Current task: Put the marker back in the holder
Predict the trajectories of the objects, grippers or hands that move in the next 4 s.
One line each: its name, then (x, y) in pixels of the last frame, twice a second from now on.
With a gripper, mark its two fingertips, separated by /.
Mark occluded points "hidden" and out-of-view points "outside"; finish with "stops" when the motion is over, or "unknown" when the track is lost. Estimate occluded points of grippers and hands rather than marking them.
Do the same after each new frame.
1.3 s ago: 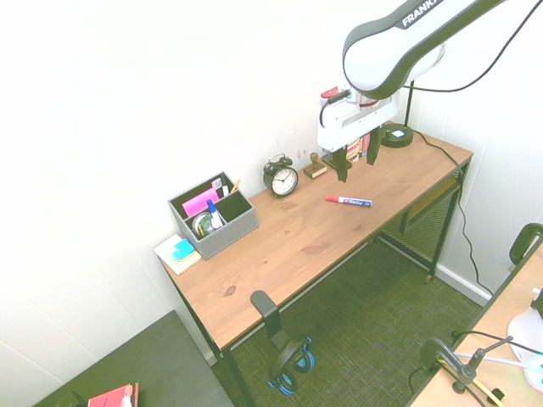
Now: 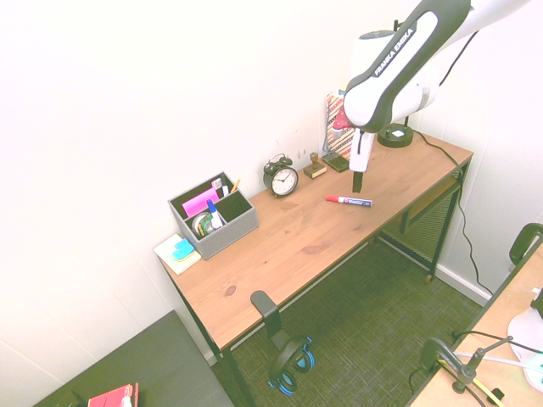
red-capped marker: (349, 201) (349, 201) (349, 201) (348, 200) (337, 187) (305, 172) (266, 192) (248, 204) (247, 204)
robot gripper: (356, 192)/(357, 176) (355, 198)/(355, 183) (353, 202)/(353, 190) (351, 204)/(351, 195) (339, 190)/(340, 185) (305, 174)/(309, 170) (262, 194)/(270, 190) (244, 204)/(252, 201) (241, 204)/(250, 202)

